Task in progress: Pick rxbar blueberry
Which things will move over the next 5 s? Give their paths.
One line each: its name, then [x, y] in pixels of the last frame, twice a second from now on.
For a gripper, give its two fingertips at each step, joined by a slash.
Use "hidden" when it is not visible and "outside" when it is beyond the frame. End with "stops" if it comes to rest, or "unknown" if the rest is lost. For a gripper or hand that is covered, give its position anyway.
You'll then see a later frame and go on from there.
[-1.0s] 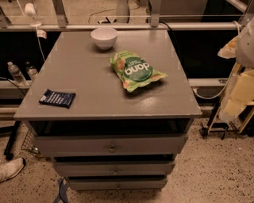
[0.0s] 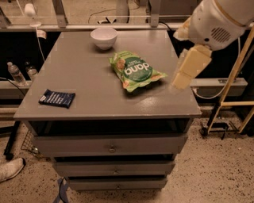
robot gripper: [173, 91]/[183, 53] [137, 89]/[146, 54] [115, 88]/[123, 54] [87, 103]/[95, 72] [69, 112]/[78, 85] [61, 111]/[72, 86] [56, 110]/[67, 87] [56, 110]/[66, 88] [55, 110]/[65, 89] [58, 103]/[63, 93] [61, 99]/[65, 89]

